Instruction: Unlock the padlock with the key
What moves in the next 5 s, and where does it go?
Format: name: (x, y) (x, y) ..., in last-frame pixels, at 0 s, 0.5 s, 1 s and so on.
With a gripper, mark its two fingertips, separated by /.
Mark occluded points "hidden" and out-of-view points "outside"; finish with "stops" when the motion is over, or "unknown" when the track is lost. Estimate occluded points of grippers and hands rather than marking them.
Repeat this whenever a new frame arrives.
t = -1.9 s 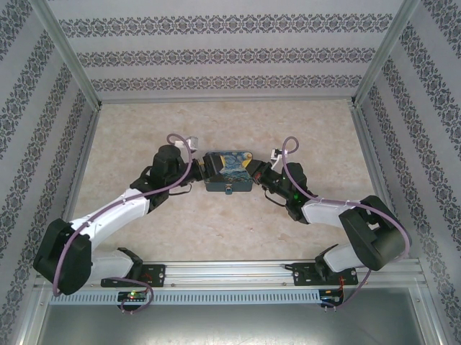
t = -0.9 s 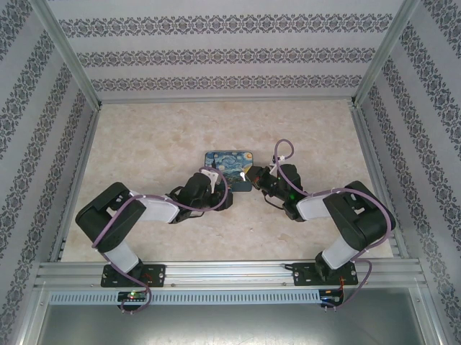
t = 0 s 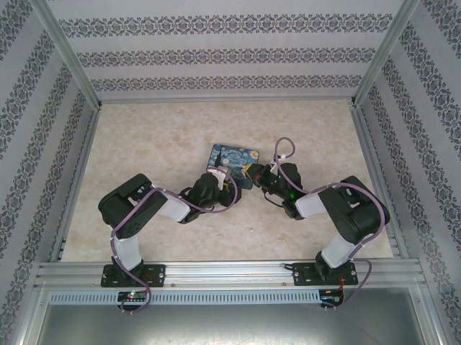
small blue padlock: (229, 187) (230, 186) (232, 183) (233, 183) (235, 181) (235, 180) (234, 181) (233, 182) (233, 183) (236, 183) (238, 182)
small silver key: (243, 172) (243, 171) (243, 170) (243, 170) (243, 170) (243, 170) (243, 170) (246, 172) (250, 181) (251, 195) (248, 196)
robot's left gripper: (230, 187)/(240, 190) (233, 186)/(243, 187) (233, 183)/(241, 182) (231, 183)/(239, 180) (234, 181)/(241, 177) (234, 182)/(240, 178) (233, 181)/(237, 177) (233, 180)/(234, 180) (233, 182)/(233, 181) (237, 182)/(237, 182) (238, 183)/(239, 182)
robot's right gripper: (246, 168)/(246, 168) (246, 166)/(246, 166) (246, 165)/(246, 165) (246, 165)/(246, 165) (246, 165)/(246, 165) (246, 164)/(246, 165) (246, 165)/(246, 165) (246, 165)/(246, 165) (256, 183)/(257, 183) (254, 199)/(255, 199) (250, 195)/(251, 195)

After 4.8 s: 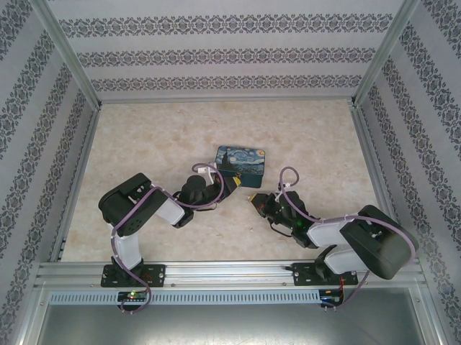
small silver key: (249, 198) (247, 192) (246, 191) (245, 191) (244, 189) (244, 185) (244, 182) stops
robot's right gripper: (251, 198)/(251, 198) (249, 194)/(250, 194) (249, 194)/(249, 194) (247, 192)/(248, 192) (247, 191)/(247, 192) (247, 189)/(247, 189) (247, 184)/(247, 184) stops

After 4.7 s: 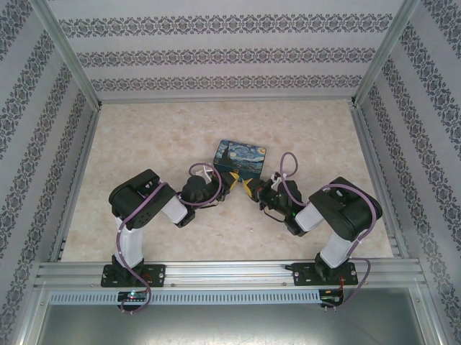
small blue padlock: (237, 176) (237, 177) (238, 177) (238, 177) (238, 175) (235, 172) (237, 176) (239, 182) (239, 185) stops
small silver key: (241, 180) (243, 180) (244, 180) (245, 180) (244, 179) (241, 177) (241, 181) (243, 187) (243, 190) (243, 193) hidden
robot's left gripper: (237, 178)/(237, 177) (238, 178)/(238, 178) (238, 178)/(238, 178) (238, 179)/(238, 178) (238, 177)/(238, 176) (235, 173)/(235, 172) (240, 180)/(240, 179) (239, 183)/(239, 183) (239, 185)/(239, 185) stops
robot's right gripper: (245, 182)/(245, 182) (248, 181)/(248, 181) (249, 180)/(249, 181) (249, 179)/(249, 180) (249, 177)/(249, 178) (242, 173)/(242, 173) (245, 170)/(245, 180) (252, 183)/(255, 195) (251, 184)/(261, 183) (248, 195)/(258, 190) (246, 195)/(253, 191)

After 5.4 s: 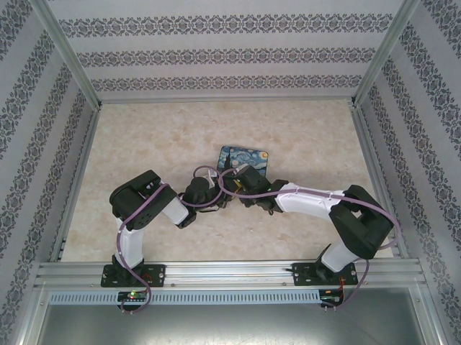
small blue padlock: hidden (238, 185) (237, 188) (236, 187) (238, 186) (240, 184) (243, 183) (245, 183) (247, 183) stops
robot's left gripper: (240, 186)/(241, 186) (240, 186)/(240, 185) (235, 192)/(237, 188) (226, 195)/(233, 185) (213, 186)/(228, 175) (199, 164)/(221, 156) (201, 164)/(224, 159) (201, 165)/(224, 160) (201, 162)/(224, 159) (204, 166)/(229, 168) (205, 166)/(229, 170)
robot's right gripper: (245, 192)/(249, 189) (241, 192)/(253, 187) (239, 196)/(255, 196) (239, 186)/(253, 190) (242, 172)/(255, 177) (248, 183)/(259, 185) (242, 186)/(251, 187) (242, 188)/(245, 188) (248, 189)/(249, 189) stops

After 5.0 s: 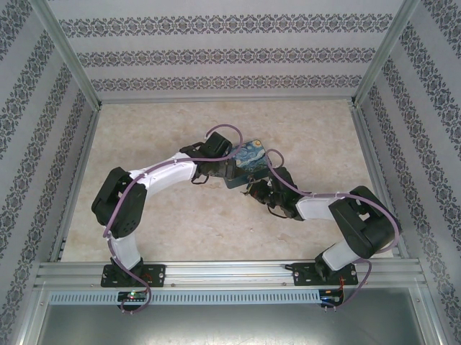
small blue padlock: (250, 185) (255, 179) (260, 173) (264, 175) (256, 197) (253, 209) (256, 211) stops
small silver key: (245, 193) (252, 186) (260, 179) (263, 181) (253, 205) (248, 218) stops
robot's left gripper: (205, 166)/(229, 170) (206, 166)/(230, 170) (208, 166)/(232, 169) (209, 166)/(233, 169) (209, 168)/(233, 171) (200, 158)/(226, 159) (159, 154)/(188, 152) (127, 148)/(156, 147) (125, 168)/(151, 166) (132, 163)/(157, 162) (135, 162)/(160, 162)
robot's right gripper: (251, 190)/(251, 190) (250, 187)/(250, 187) (257, 175)/(257, 176) (264, 176)/(265, 176) (252, 204)/(252, 205) (258, 205)/(266, 214) (285, 168)/(302, 183) (305, 146)/(330, 157) (312, 152)/(337, 160) (302, 160)/(327, 162) (299, 156)/(324, 157)

